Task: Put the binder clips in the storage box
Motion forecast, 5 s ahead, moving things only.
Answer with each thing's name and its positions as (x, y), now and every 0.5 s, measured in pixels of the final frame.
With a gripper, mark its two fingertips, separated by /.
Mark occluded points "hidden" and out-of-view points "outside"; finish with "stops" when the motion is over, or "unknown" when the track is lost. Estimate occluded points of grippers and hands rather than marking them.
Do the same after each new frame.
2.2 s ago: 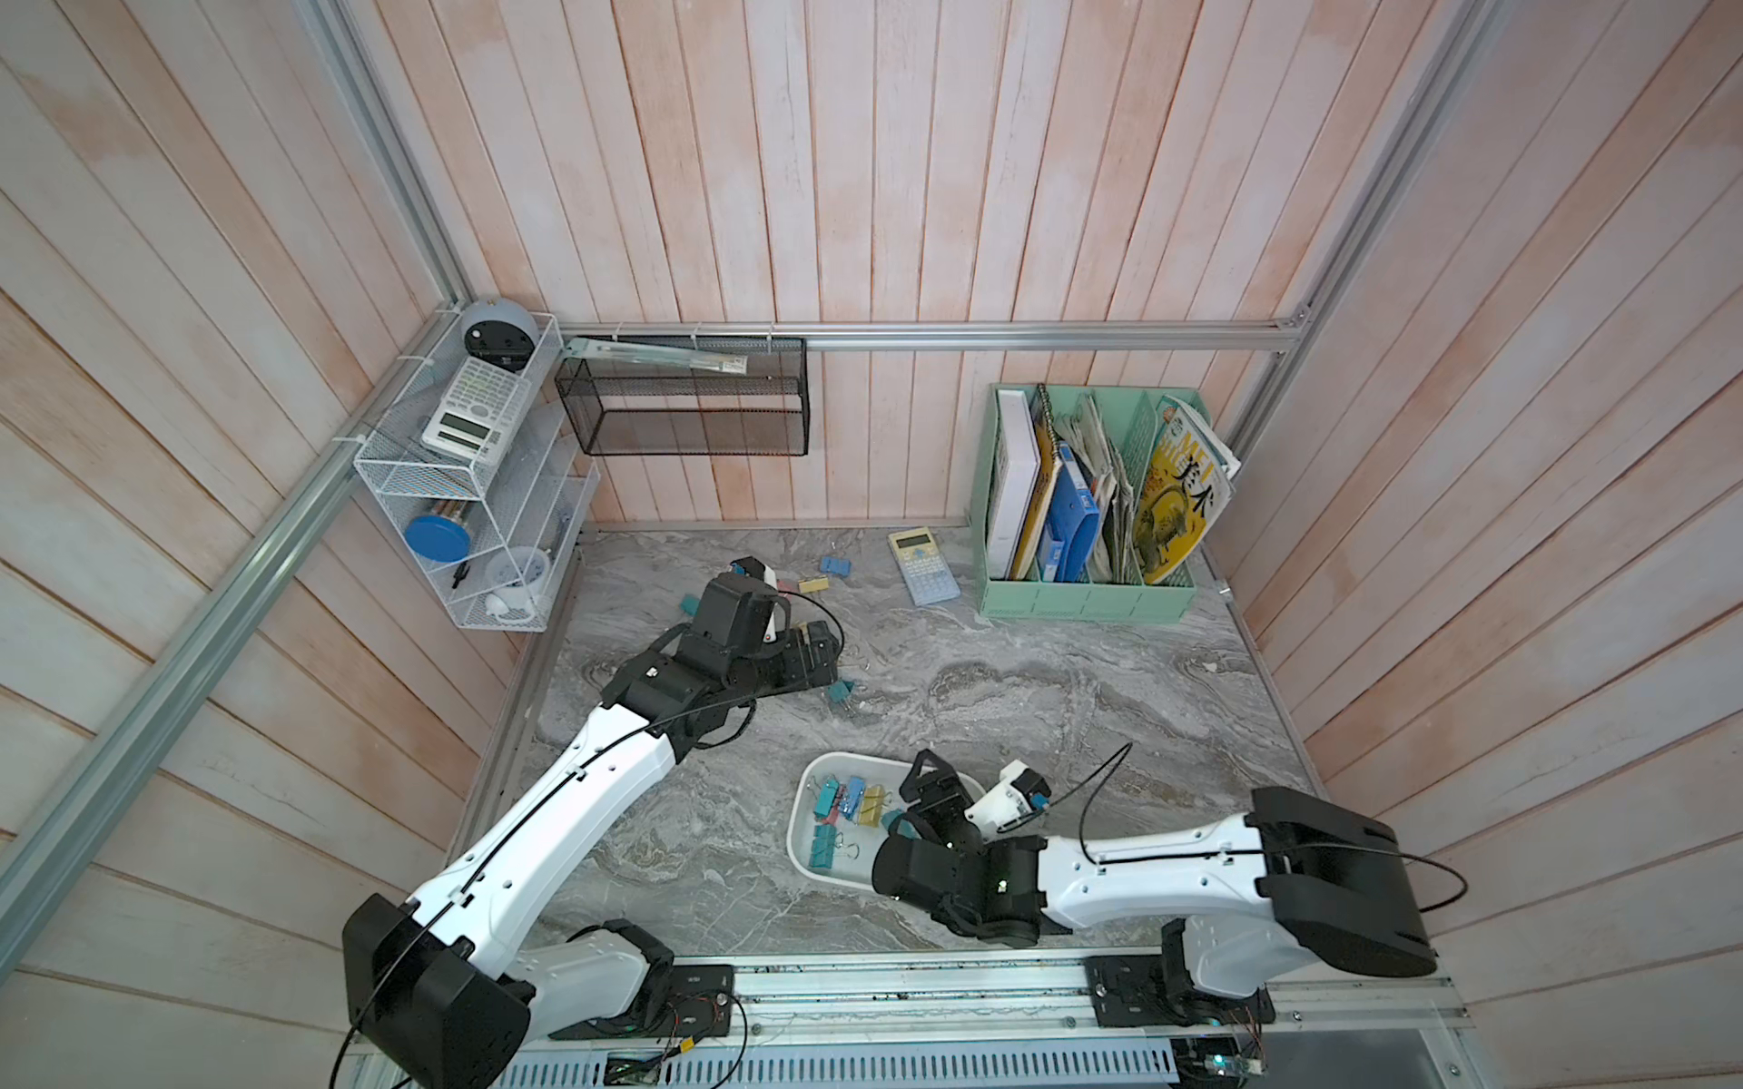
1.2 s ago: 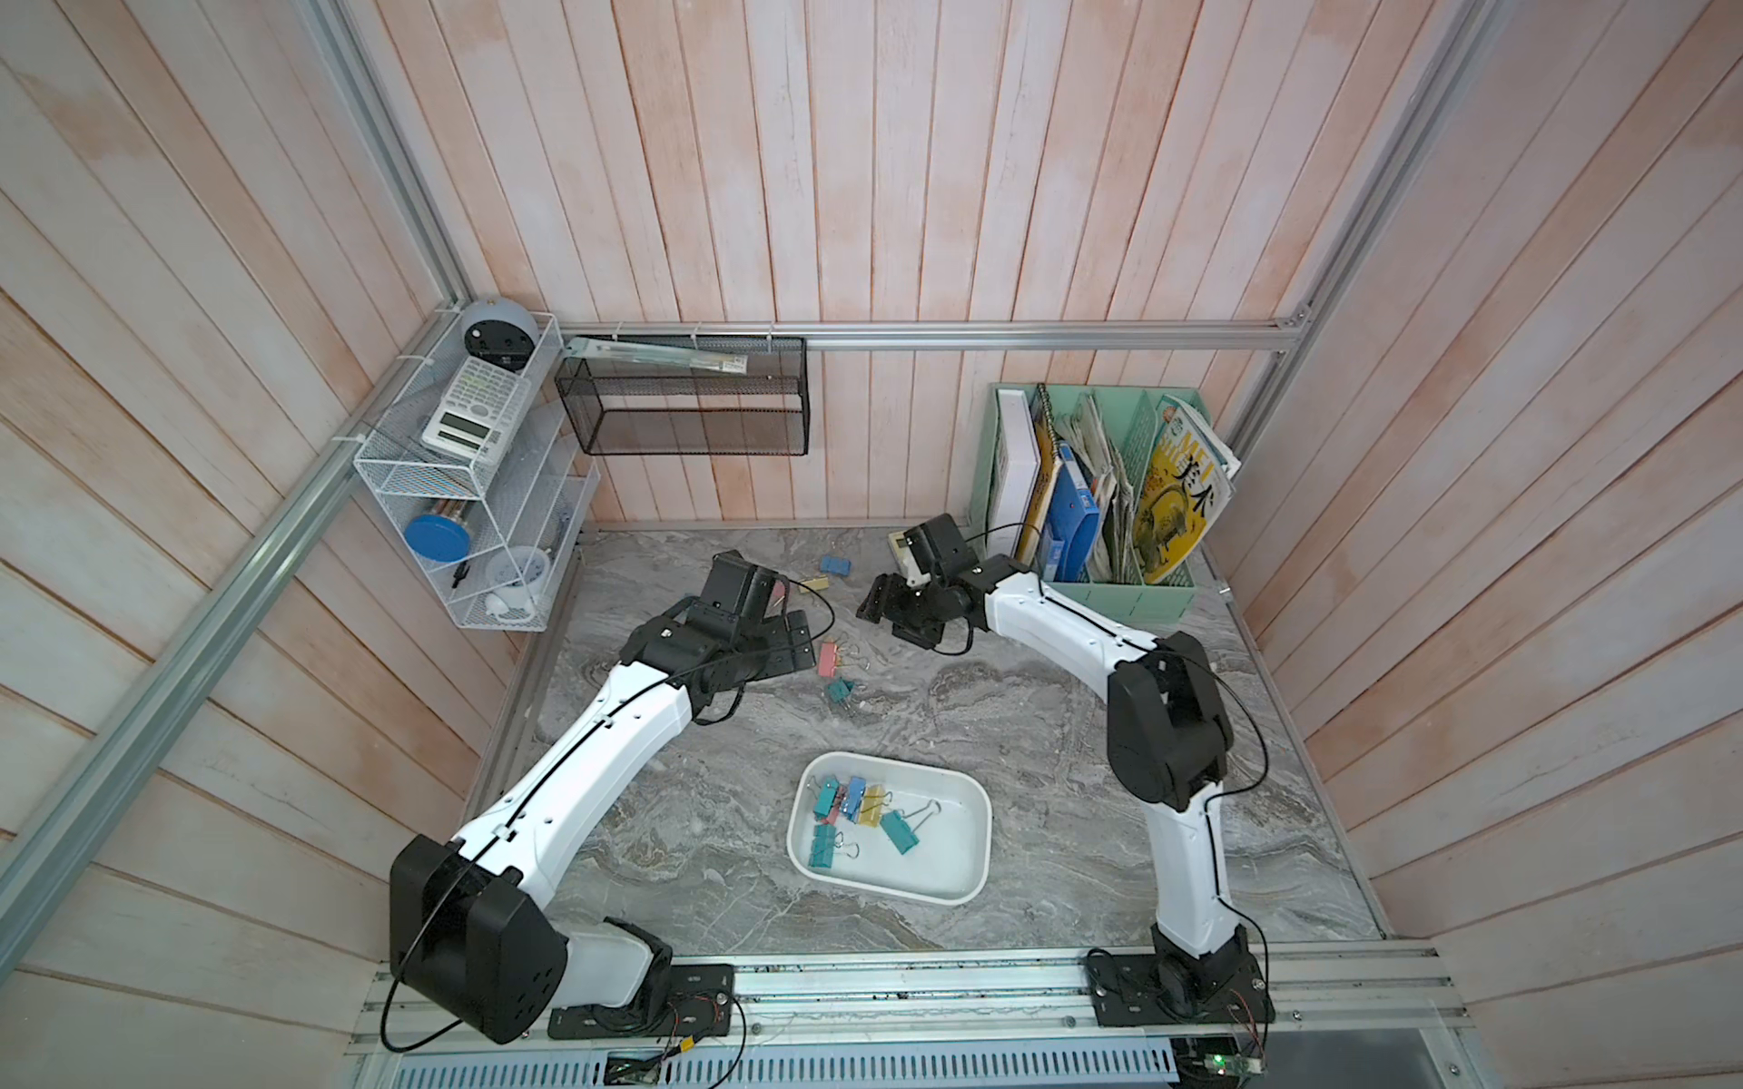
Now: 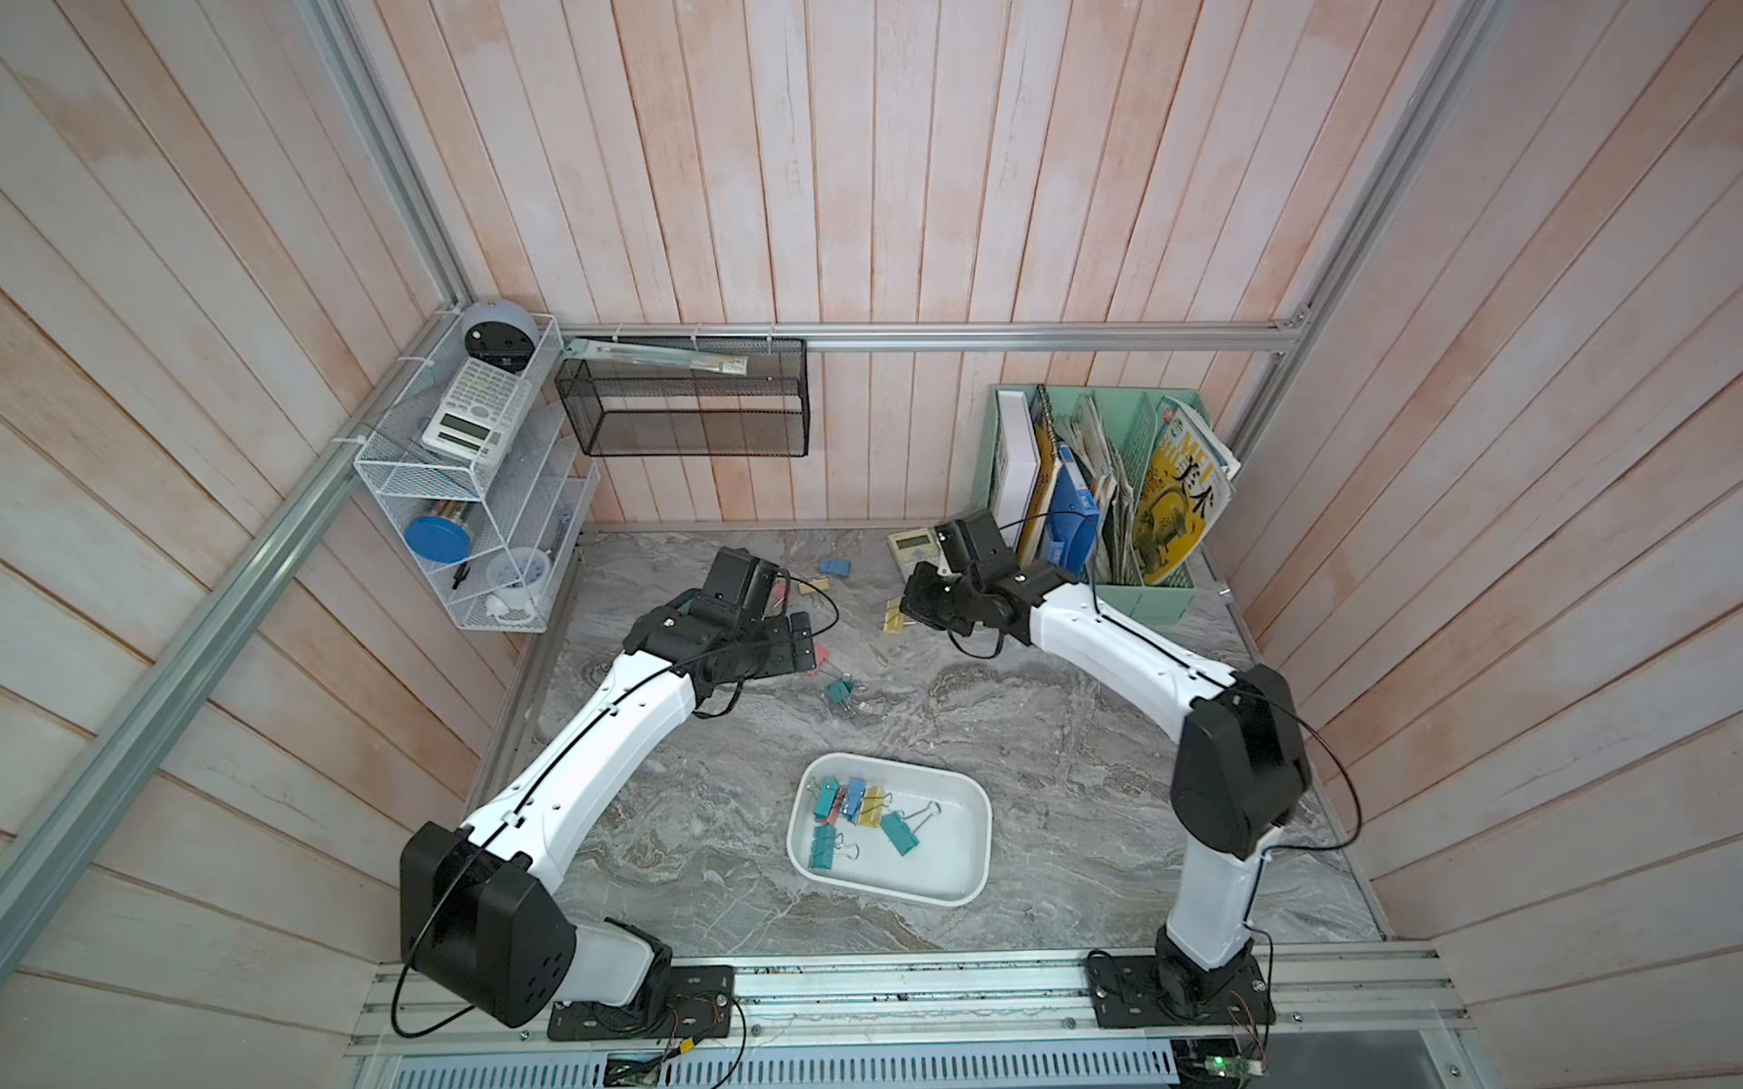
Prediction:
yellow binder clip: (893, 618) (911, 741) (923, 819) (901, 807) (901, 800) (901, 800) (901, 800) (901, 800) (901, 800) hidden hidden
yellow binder clip: hidden hidden (798, 632) (798, 632) hidden hidden hidden (814, 634) (858, 768) hidden hidden
robot's left gripper: (736, 656)/(807, 644) (744, 674)/(813, 666) (745, 683)/(814, 676) (749, 690)/(817, 683) (771, 625)/(820, 635) (798, 615)/(810, 621) (791, 621)/(792, 622) (783, 583)/(784, 584) (853, 728)/(854, 729) (860, 820)/(861, 820) (846, 819)/(848, 819)
robot's right gripper: (901, 603)/(903, 604) (939, 752)/(941, 753) (939, 798)/(942, 799) (902, 788)/(922, 794) (942, 728)/(983, 744) (989, 721)/(1031, 744) (1016, 699)/(1059, 728) (1010, 654)/(1056, 695) (1017, 633)/(1058, 677) (1034, 651)/(1078, 693) (1032, 658)/(1076, 700)

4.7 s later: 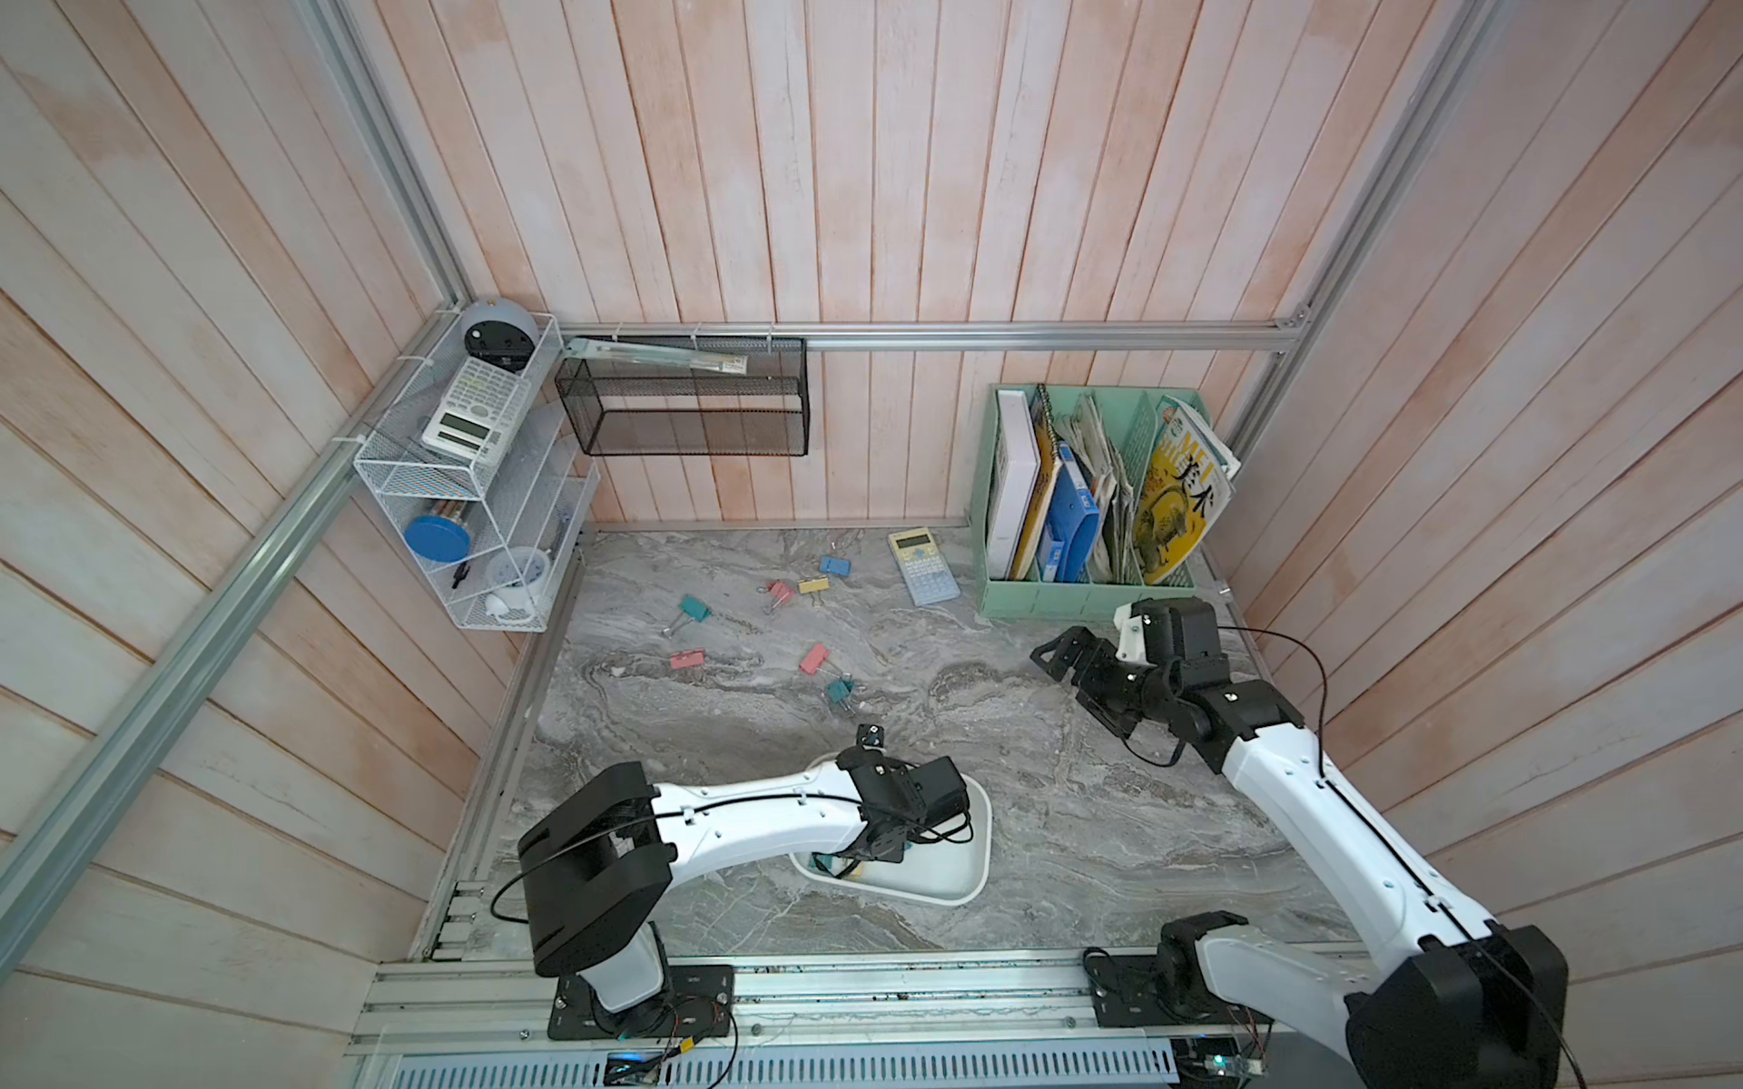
pink binder clip: (686, 659) (686, 659) (686, 659) hidden (686, 657) (686, 651) hidden (885, 770) (878, 823) (866, 851) (861, 849)
robot's left gripper: (851, 830)/(852, 830) (843, 820)/(859, 824) (823, 700)/(853, 703) (639, 672)/(671, 651) (688, 665)/(702, 621) (678, 645)/(679, 645) (718, 624)/(718, 623) (882, 721)/(883, 721) (920, 820)/(921, 820) (889, 844)/(890, 845) (869, 830)/(883, 836)
robot's right gripper: (1033, 654)/(1077, 696) (1032, 658)/(1076, 700) (1036, 640)/(1079, 681) (1026, 612)/(1067, 656) (1005, 604)/(1042, 651) (1004, 597)/(1042, 644) (1005, 585)/(1046, 627) (1049, 645)/(1096, 688) (1120, 701)/(1164, 757) stops

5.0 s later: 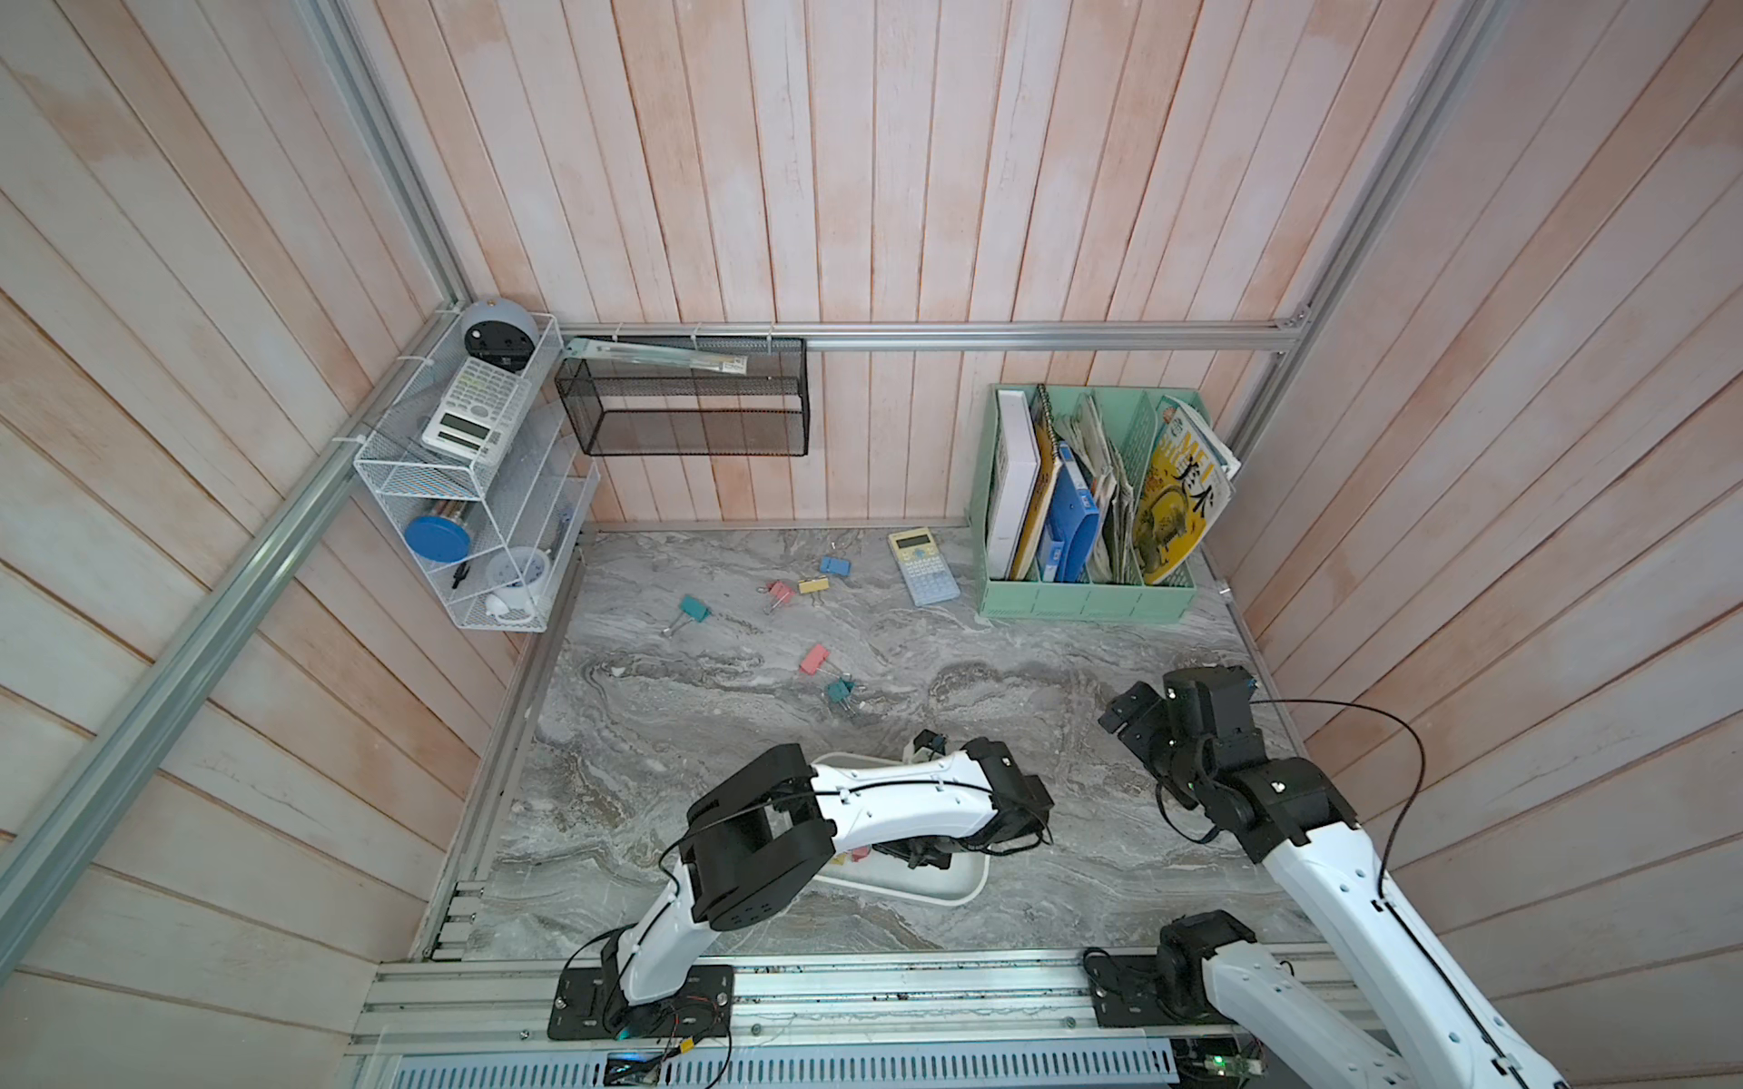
pink binder clip: (782, 591) (782, 591) hidden hidden hidden hidden hidden (919, 493) (937, 499) (952, 517) (957, 623)
robot's left gripper: (869, 830)/(883, 836) (909, 733)/(928, 736) (801, 630)/(825, 627) (763, 594)/(801, 591) (756, 593)/(788, 583) (773, 591)/(786, 583) (792, 556)/(796, 540) (923, 505)/(918, 489) (929, 507)/(924, 491) (932, 542)/(927, 485) (787, 547)/(846, 512)
robot's right gripper: (1112, 703)/(1165, 755) (1108, 700)/(1163, 751) (1067, 674)/(1119, 714) (1032, 633)/(1084, 664) (1024, 620)/(1078, 648) (1024, 625)/(1079, 652) (1004, 562)/(1034, 602) (970, 488)/(963, 526) (953, 497)/(947, 516) (947, 513)/(946, 515) (1007, 603)/(1008, 605)

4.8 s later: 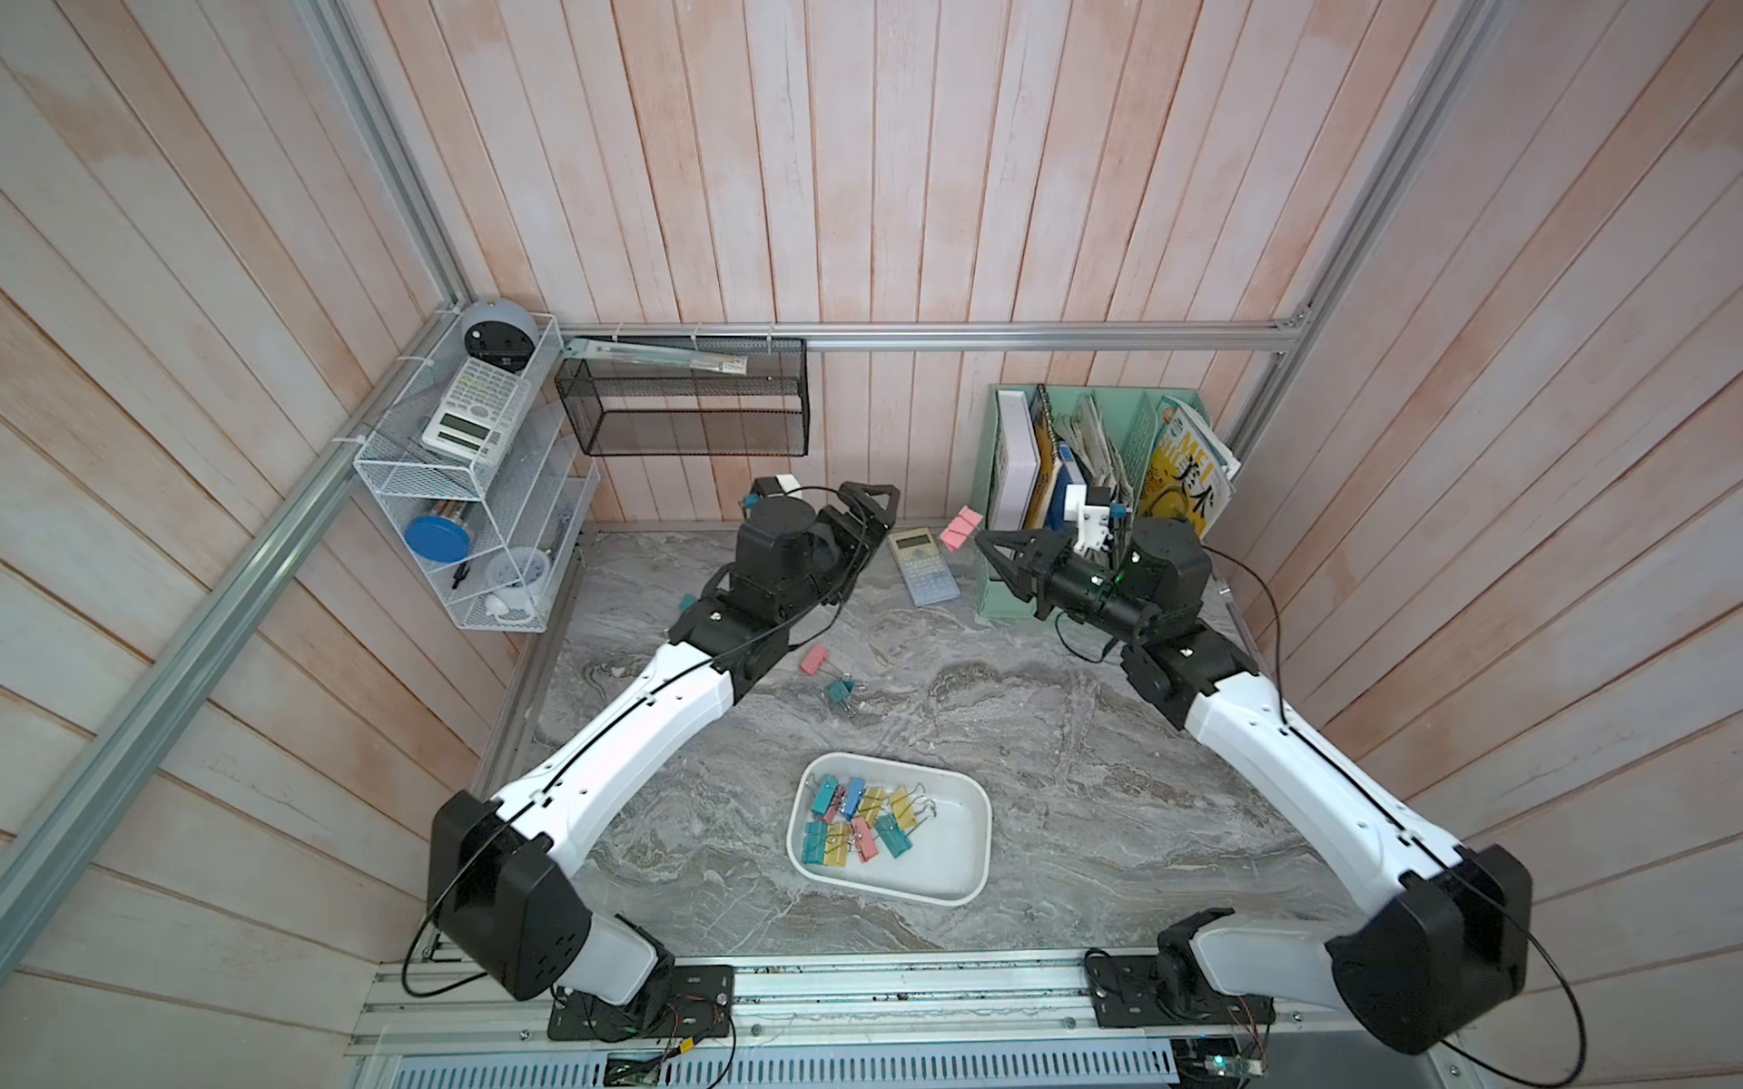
pink binder clip: (961, 528) (950, 765) (938, 859) stops
yellow binder clip: hidden hidden hidden (812, 585) hidden hidden hidden hidden hidden hidden (957, 797)
robot's left gripper: (864, 545)/(895, 491) (745, 606)/(808, 577) (733, 618)/(798, 592) (755, 651)/(818, 637) (780, 585)/(836, 594) (786, 568)/(824, 602) (800, 575)/(820, 593) (810, 581)/(811, 582) (845, 569)/(846, 569) (925, 741)/(926, 741) (960, 790)/(961, 791)
robot's right gripper: (976, 537)/(976, 539) (946, 780)/(948, 780) (935, 853)/(937, 853) (928, 819)/(953, 818) (1004, 667)/(1053, 679) (1014, 642)/(1067, 652) (997, 638)/(1049, 652) (1001, 632)/(1054, 650) (1022, 606)/(1066, 647) (1091, 621)/(1135, 672) (1098, 638)/(1149, 686)

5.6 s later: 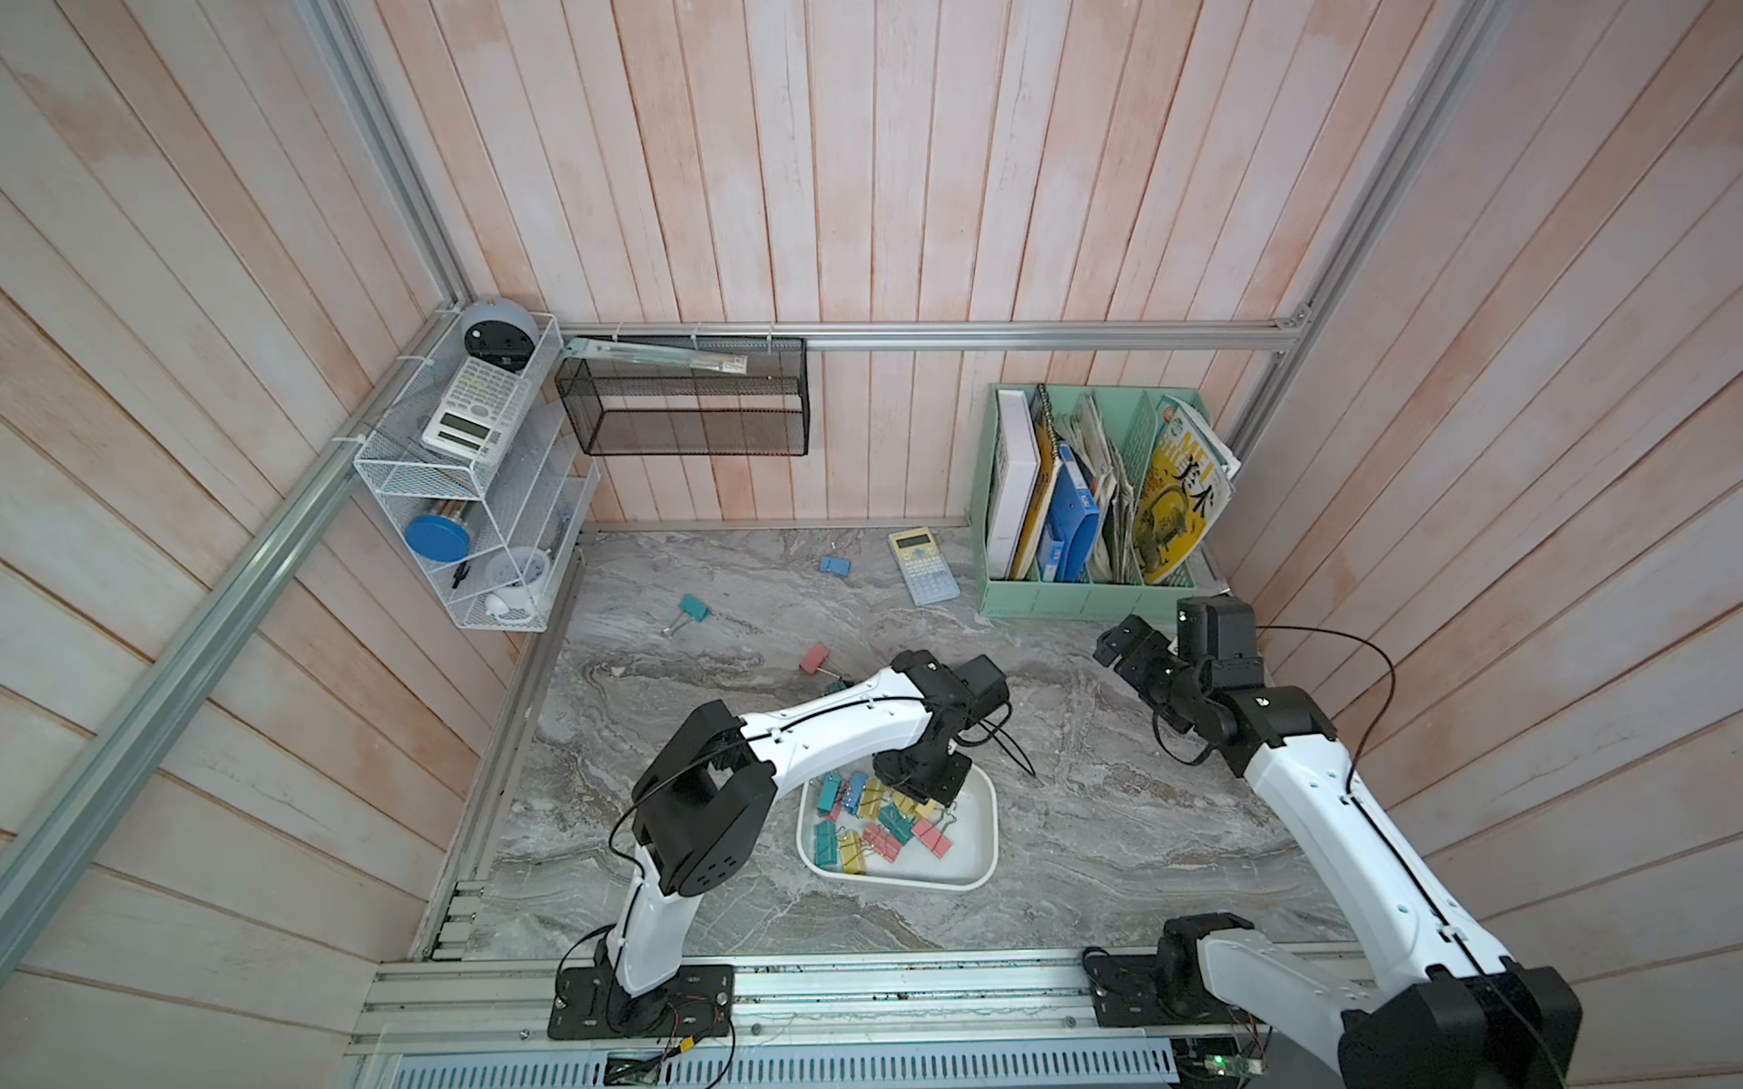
robot's left gripper: (921, 798)/(922, 798) (917, 752)/(933, 760) (787, 539)/(802, 529) (810, 548)/(827, 529) (802, 562)/(850, 545) (798, 579)/(837, 569) (762, 612)/(797, 610) (781, 538)/(826, 547) (796, 547)/(796, 547) (788, 542)/(828, 550) (794, 528)/(846, 543)
robot's right gripper: (1102, 637)/(1154, 685) (1102, 638)/(1154, 684) (1101, 634)/(1154, 680) (1099, 629)/(1153, 674) (1097, 630)/(1150, 676) (1095, 632)/(1147, 678) (1092, 633)/(1143, 679) (1087, 639)/(1136, 686) (1084, 652)/(1134, 699) stops

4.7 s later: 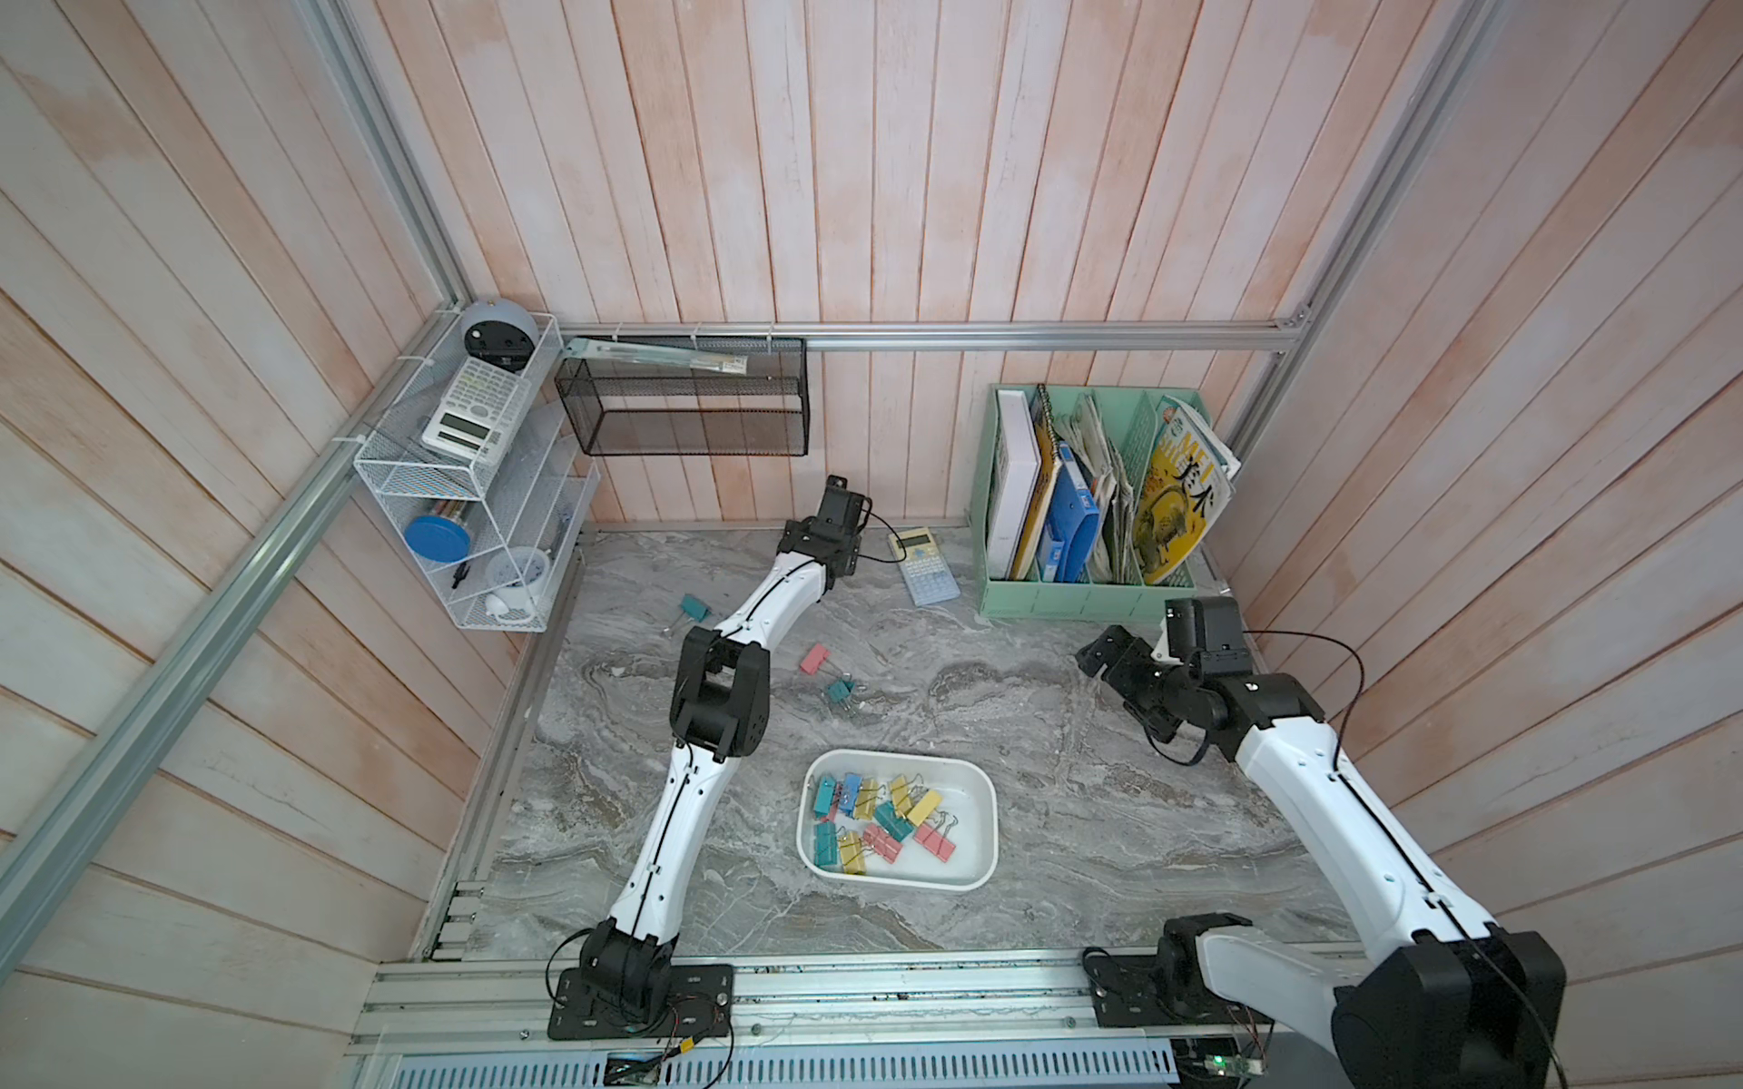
robot's left gripper: (794, 537)/(837, 546) (799, 526)/(841, 544) (808, 544)/(808, 544) (824, 551)/(824, 551) (904, 571)/(905, 571) (964, 744)/(965, 744) (967, 780)/(968, 781) (940, 726)/(957, 740) (803, 585)/(825, 588) (795, 654)/(824, 665) (801, 661)/(823, 669)

